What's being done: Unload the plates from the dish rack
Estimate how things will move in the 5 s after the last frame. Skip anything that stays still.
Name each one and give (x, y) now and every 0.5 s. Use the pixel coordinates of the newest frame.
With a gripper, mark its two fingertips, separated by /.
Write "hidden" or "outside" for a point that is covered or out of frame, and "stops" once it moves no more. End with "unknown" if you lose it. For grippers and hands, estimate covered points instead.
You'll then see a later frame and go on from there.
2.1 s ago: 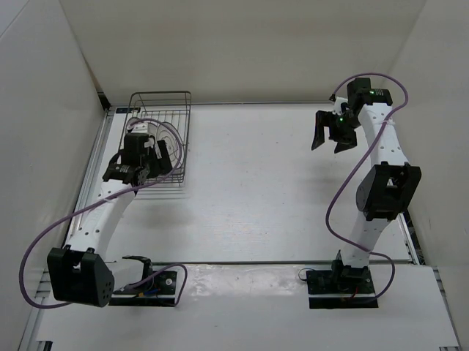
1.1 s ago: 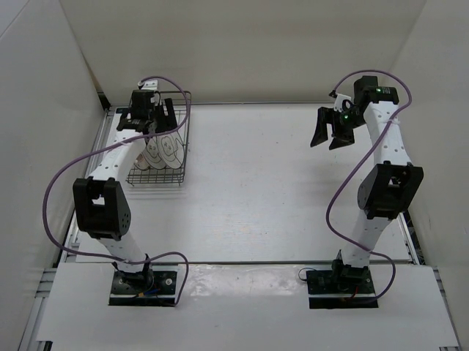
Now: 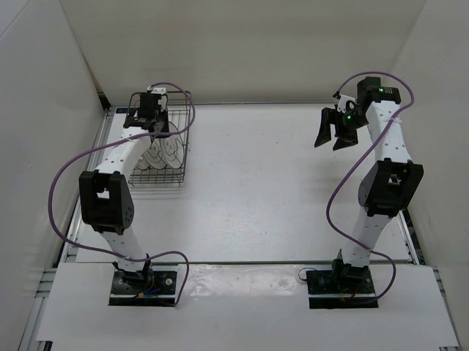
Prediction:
white plate with dark rim: (169, 146) (173, 140) (188, 111) (219, 107) (248, 142) (251, 163) (247, 167) (245, 170) stops
robot's left gripper: (160, 132)/(166, 132) (165, 123)/(168, 124) (170, 92)/(172, 92) (208, 91)/(210, 91) (234, 137)/(235, 136) (236, 154)/(238, 153) (226, 162)/(231, 161) (219, 166)/(229, 164) (195, 131)/(215, 132) (140, 129)/(164, 127) (137, 140)/(159, 137)
robot's right gripper: (315, 146)/(332, 149) (316, 143)/(333, 146) (316, 142)/(333, 145) (316, 143)/(333, 147) (320, 145)/(338, 150) (323, 147)/(340, 153) (324, 145)/(341, 152) (325, 145)/(341, 152) stops

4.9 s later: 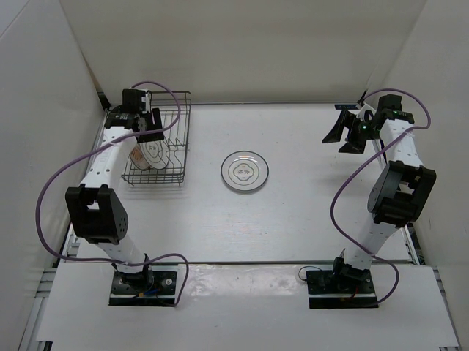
white plate with dark rim: (154, 146) (154, 146) (154, 146) (154, 144) (151, 124) (165, 98) (232, 118) (241, 144) (242, 162) (242, 167) (241, 168)
robot's left gripper: (138, 140)/(159, 137) (136, 140)/(157, 137) (140, 144)/(150, 142) (144, 141)/(147, 140) (137, 122)/(140, 122) (147, 98)/(150, 97) (217, 119)/(219, 119) (227, 144)/(228, 143) (227, 159)/(231, 157) (223, 168)/(235, 164) (215, 167)/(234, 166)

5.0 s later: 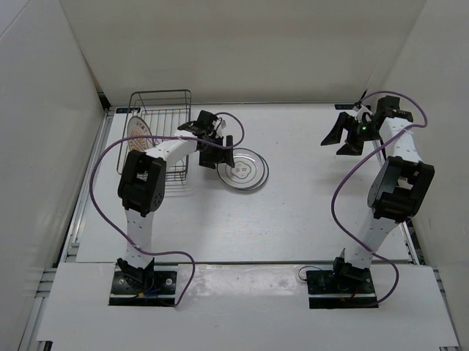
plate with orange sunburst pattern: (141, 143) (141, 143) (141, 143) (141, 143) (141, 143) (141, 143) (141, 142) (139, 137) (138, 132) (141, 122) (163, 168)
robot's left gripper: (215, 167)/(234, 166) (215, 167)/(235, 168) (222, 171)/(242, 173) (211, 146)/(233, 151) (134, 101)/(161, 98) (123, 129)/(147, 128) (125, 137)/(141, 136) (129, 136)/(133, 136) (128, 132)/(130, 132) (117, 107)/(120, 106) (153, 168)/(156, 167)

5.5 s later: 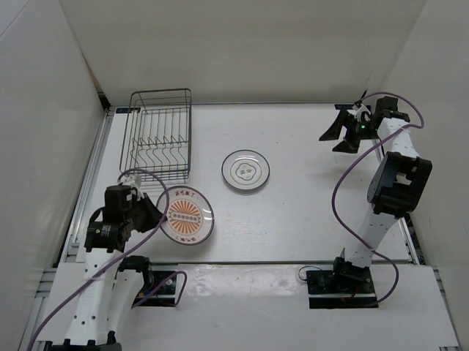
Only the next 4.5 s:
plate with orange sunburst pattern: (185, 215) (172, 217) (167, 210) (163, 212) (158, 214) (150, 215) (146, 216) stops
robot's left gripper: (164, 217)/(166, 216) (148, 223)/(150, 221) (147, 224)/(150, 221) (141, 230)/(145, 223) (135, 238)/(140, 229) (131, 246)/(137, 238) (131, 245)/(138, 236) (130, 236)/(137, 227) (124, 218)/(143, 201) (130, 184)/(156, 179)
robot's right gripper: (319, 140)/(332, 149) (319, 141)/(331, 150) (319, 141)/(331, 150) (319, 141)/(331, 150) (320, 141)/(332, 150) (320, 141)/(332, 150) (320, 141)/(332, 150) (320, 141)/(333, 150) (321, 148)/(336, 155) (319, 159)/(338, 163)

